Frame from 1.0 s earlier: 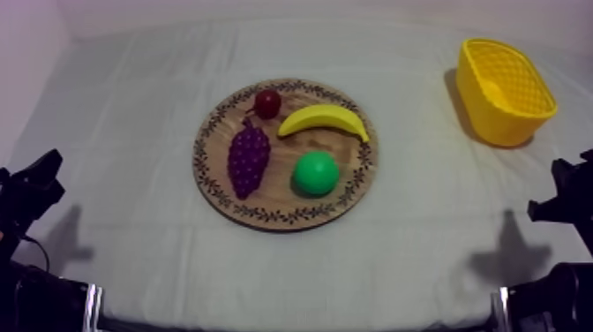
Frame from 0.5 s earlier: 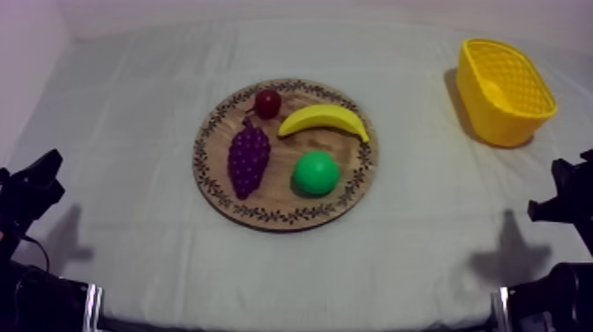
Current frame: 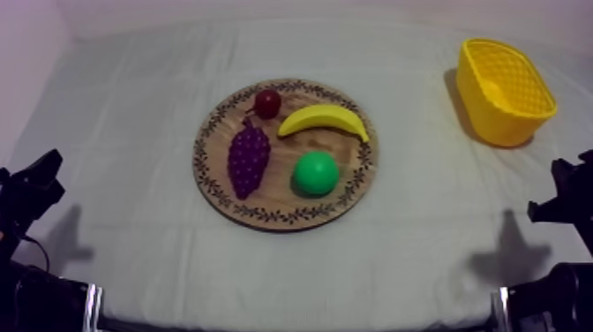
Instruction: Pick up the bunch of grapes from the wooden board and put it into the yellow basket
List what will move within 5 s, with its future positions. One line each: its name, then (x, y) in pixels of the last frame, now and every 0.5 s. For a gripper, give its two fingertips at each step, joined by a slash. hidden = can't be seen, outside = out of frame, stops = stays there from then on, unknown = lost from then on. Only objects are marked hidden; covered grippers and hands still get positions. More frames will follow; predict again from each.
robot's right gripper: (561, 168)/(562, 168) (560, 168)/(561, 167) (558, 158)/(559, 158) (557, 78)/(557, 78) outside outside (271, 11)/(271, 10) (230, 66)/(239, 64) (195, 102)/(267, 78) (210, 120)/(283, 95) (220, 162)/(281, 137)

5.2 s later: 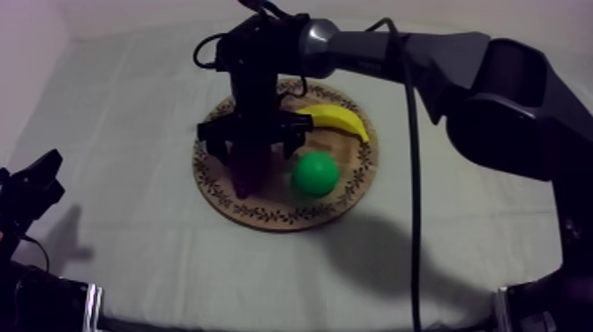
purple bunch of grapes: (248, 159) (245, 155) (276, 113) (387, 31) (500, 6) (526, 30) (513, 66) (504, 88) (498, 99) stops
robot's right gripper: (225, 162)/(284, 140) (228, 161)/(271, 145) (235, 123)/(279, 104) (359, 10)/outside outside (520, 35)/(552, 35) (496, 65)/(526, 66) (484, 64)/(526, 65) (531, 30)/(570, 34) (571, 58)/outside (564, 134)/(591, 134)

